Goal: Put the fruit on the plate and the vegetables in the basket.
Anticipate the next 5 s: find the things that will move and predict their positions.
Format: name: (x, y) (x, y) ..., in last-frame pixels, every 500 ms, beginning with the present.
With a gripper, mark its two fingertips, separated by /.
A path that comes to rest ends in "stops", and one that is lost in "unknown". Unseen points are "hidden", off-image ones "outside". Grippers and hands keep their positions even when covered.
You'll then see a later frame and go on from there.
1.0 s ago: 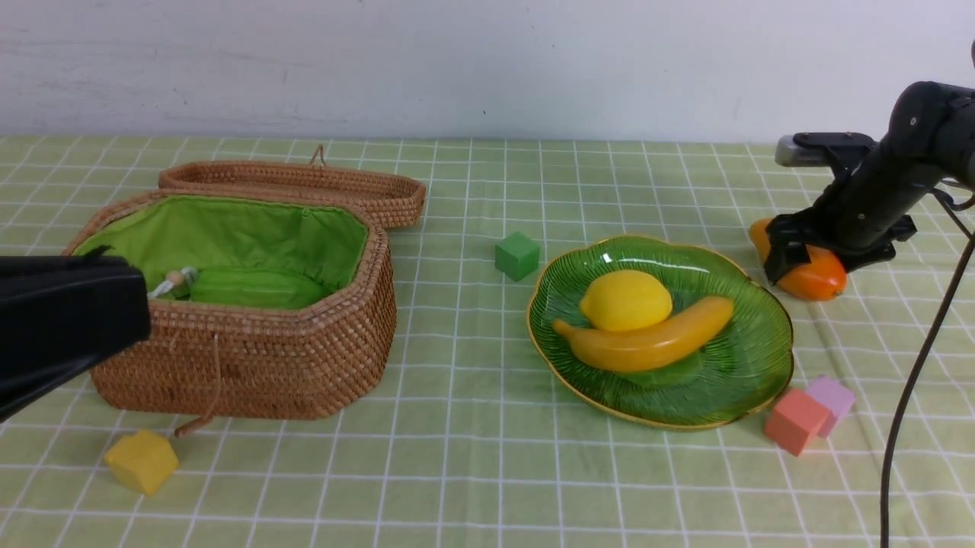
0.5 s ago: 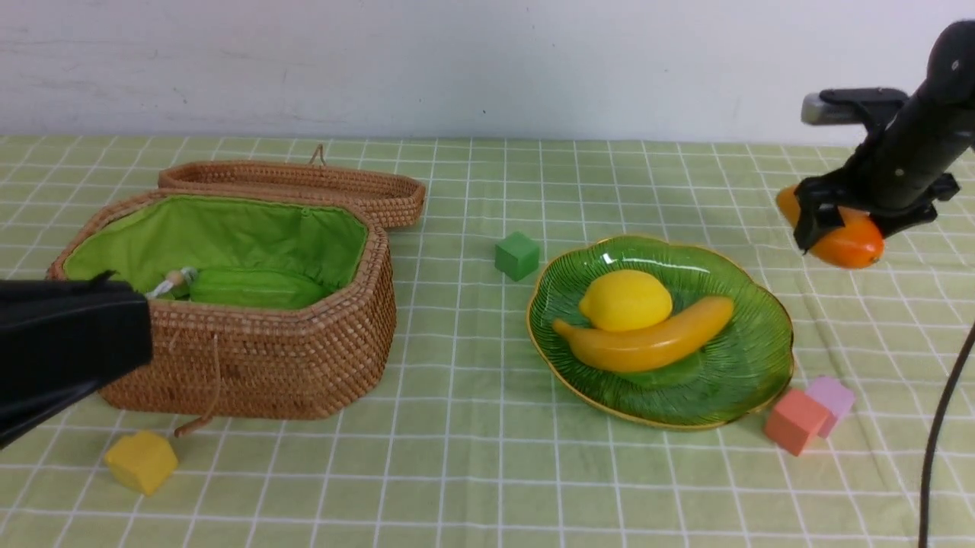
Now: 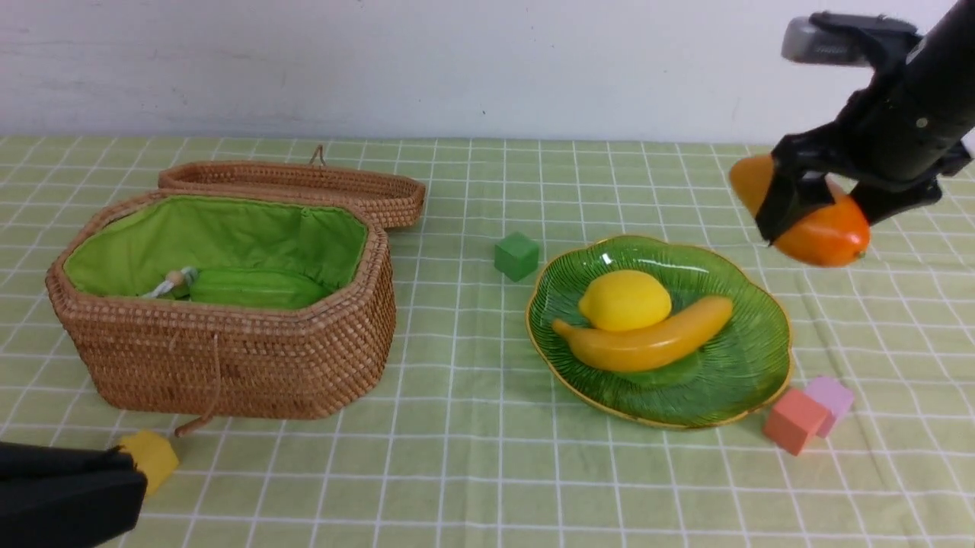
orange mango: (800, 210) (733, 350) (730, 357) (720, 346) (716, 343) stops
robot's left gripper: (131, 483)/(135, 491) (127, 499)/(131, 507) (124, 509)/(128, 516) (4, 474)/(7, 481) (53, 546)/outside outside outside outside outside outside outside
robot's right gripper: (763, 236)/(831, 232) (700, 356)/(772, 350) (699, 324)/(775, 323) (840, 280)/(861, 279) outside outside outside outside stops

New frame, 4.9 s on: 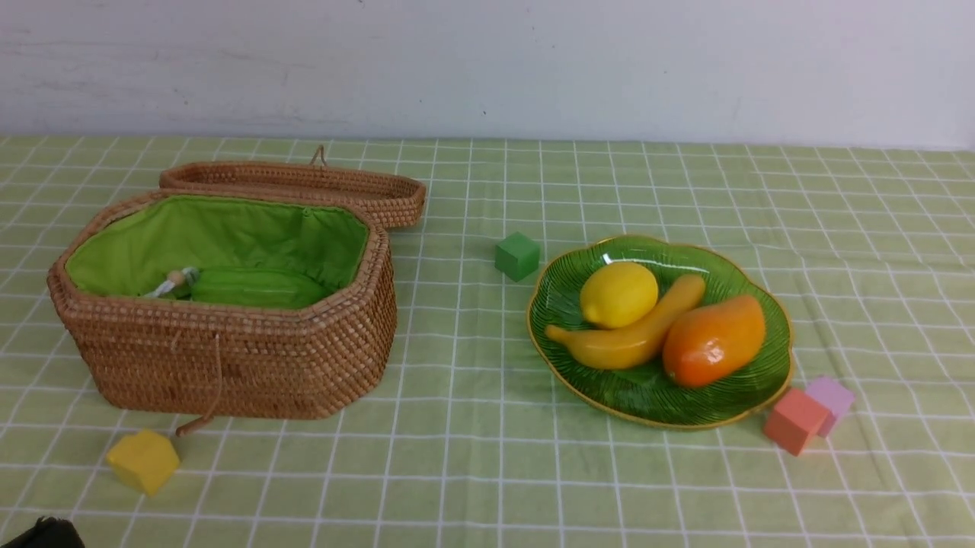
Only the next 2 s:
robot's left gripper: (65, 542)/(65, 542) outside stops

